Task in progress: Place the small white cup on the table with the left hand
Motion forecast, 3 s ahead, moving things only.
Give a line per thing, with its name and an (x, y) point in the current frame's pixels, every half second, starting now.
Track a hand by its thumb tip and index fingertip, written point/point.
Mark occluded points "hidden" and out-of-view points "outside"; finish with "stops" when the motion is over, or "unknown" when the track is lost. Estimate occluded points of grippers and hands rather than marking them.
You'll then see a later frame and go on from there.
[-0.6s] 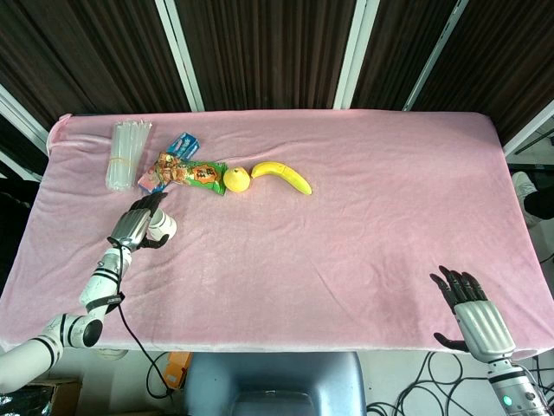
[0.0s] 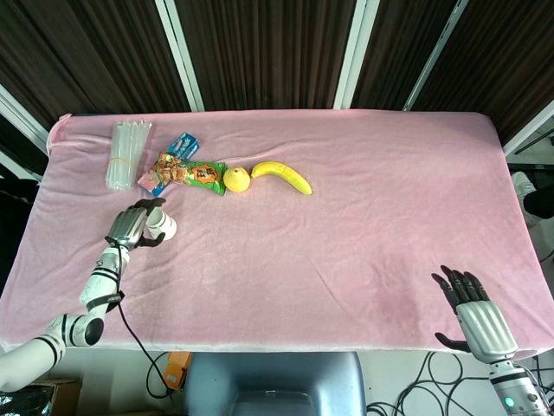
small white cup: (161, 224) (157, 221) (115, 234) (106, 259) (112, 265) stops
left robot hand: (164, 234)/(165, 200) (158, 228)/(158, 205) (117, 244)/(118, 219) (107, 269)/(109, 244) (112, 276)/(114, 244) (104, 285)/(102, 241) (92, 296)/(87, 249)
right robot hand: (435, 334)/(432, 274) (435, 334)/(431, 275) (433, 335)/(428, 276) (428, 336)/(422, 277) stops

